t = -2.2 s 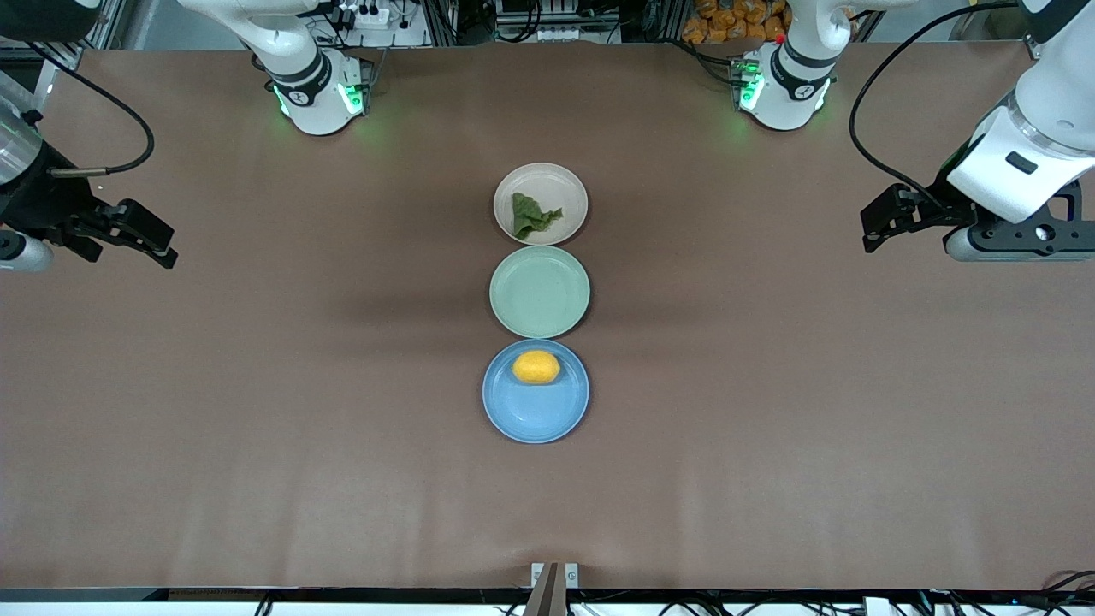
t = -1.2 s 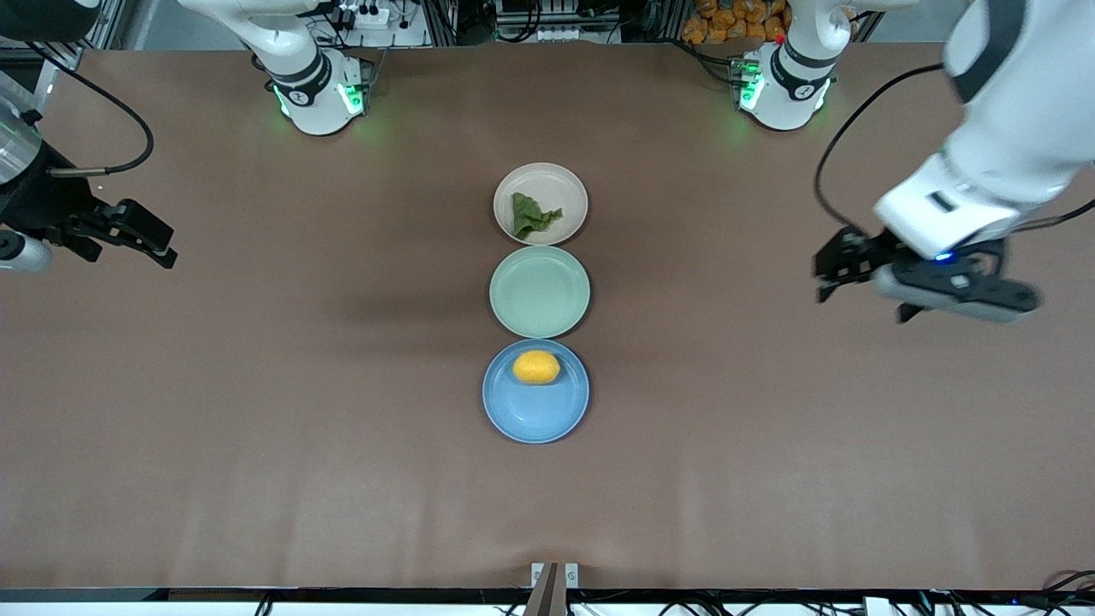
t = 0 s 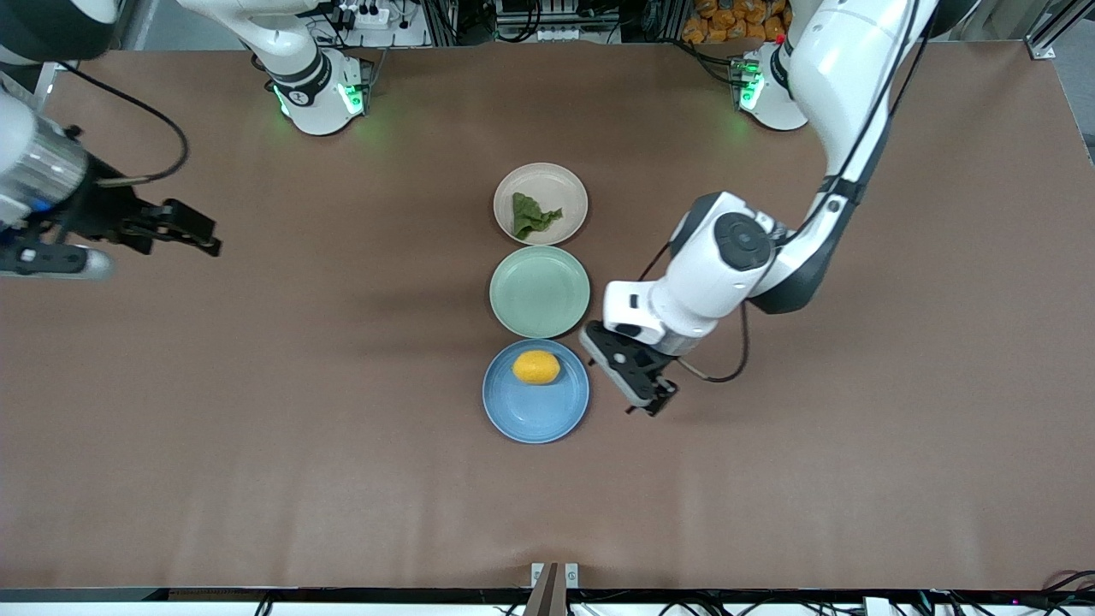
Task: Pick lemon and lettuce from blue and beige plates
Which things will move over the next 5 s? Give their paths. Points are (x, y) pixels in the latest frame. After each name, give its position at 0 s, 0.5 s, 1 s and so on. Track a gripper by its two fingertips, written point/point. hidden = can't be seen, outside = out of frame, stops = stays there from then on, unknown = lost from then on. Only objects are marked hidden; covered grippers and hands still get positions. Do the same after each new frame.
yellow lemon: (536, 366) (536, 366) (536, 366) (536, 366) (536, 366) (535, 366) (534, 370) (534, 372) (542, 381) (579, 381) (633, 368)
robot's left gripper: (594, 367)/(630, 410) (556, 351)/(582, 395) (543, 345)/(564, 388) (537, 340)/(557, 382) (530, 344)/(549, 385) (530, 349)/(549, 390) (530, 353)/(546, 388) (529, 358)/(542, 387) (535, 372)/(550, 402) (576, 367)/(595, 399) (632, 341)/(662, 368)
robot's right gripper: (151, 248)/(215, 250) (248, 238)/(309, 235) (316, 234)/(371, 237) (420, 221)/(470, 233) (500, 193)/(545, 207) (522, 192)/(563, 207) (515, 202)/(554, 218) (513, 208)/(551, 223) (519, 212)/(545, 223) (526, 216)/(538, 221) (534, 218)/(534, 218)

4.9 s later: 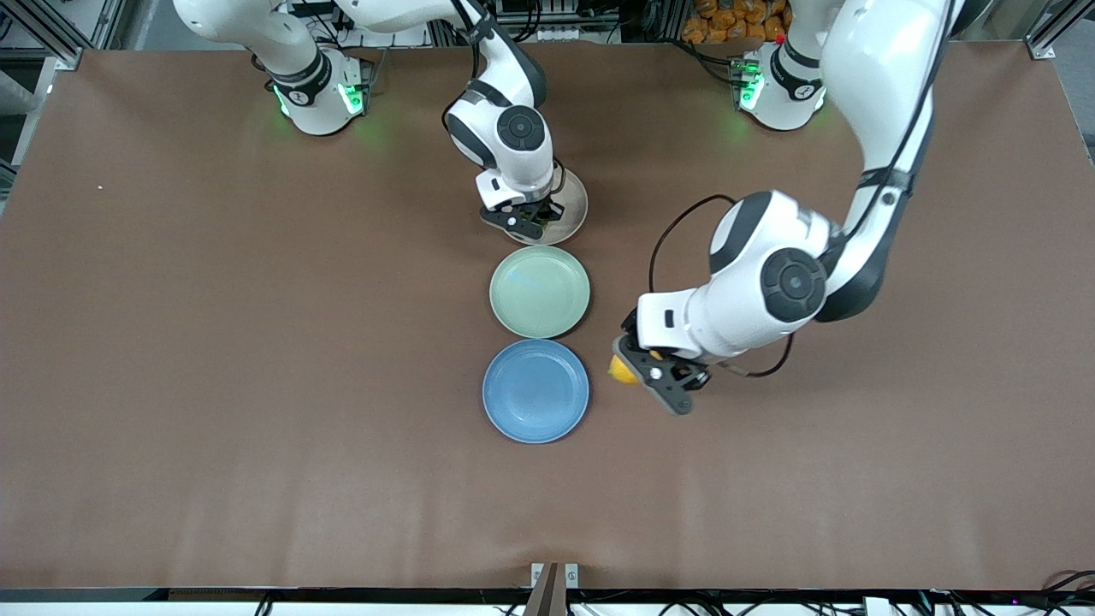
yellow lemon: (628, 368) (666, 366) (704, 363) (742, 361) (757, 364) (772, 366) (784, 368) stops
green lettuce leaf: (534, 214) (481, 241) (428, 267) (377, 293) (351, 305) (325, 317) (306, 325) stops
robot's left gripper: (627, 345)/(654, 375) (676, 348)/(714, 359) (715, 356)/(751, 356) (725, 360)/(757, 353) (758, 369)/(789, 356) (763, 382)/(794, 370) (764, 386)/(808, 369) (777, 397)/(822, 378) (803, 385)/(860, 372) (812, 325)/(876, 312) (843, 279)/(909, 269)
robot's right gripper: (533, 219)/(534, 219) (529, 218)/(530, 218) (471, 261)/(471, 262) (373, 292)/(373, 292) (285, 315)/(286, 315) (293, 325)/(298, 325) (260, 317)/(296, 317) (164, 299)/(215, 301) (122, 280)/(182, 285) (63, 240)/(129, 246) (68, 248)/(135, 252)

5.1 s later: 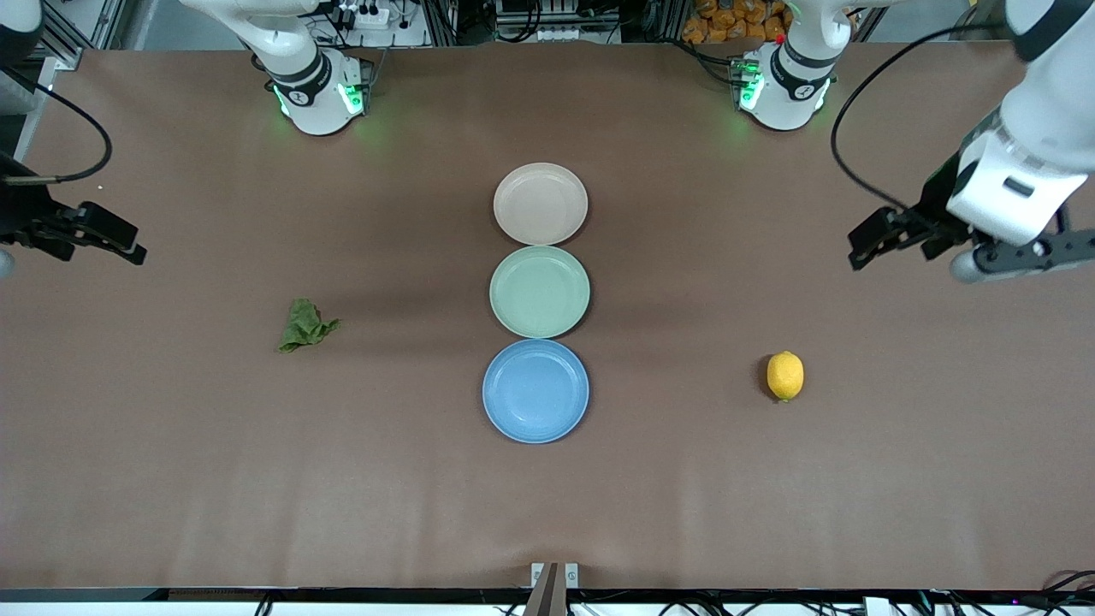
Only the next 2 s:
robot's left gripper: (855, 264)/(921, 254) (890, 220)/(963, 214) (894, 209)/(969, 209) (901, 206)/(978, 206) (901, 206)/(978, 206)

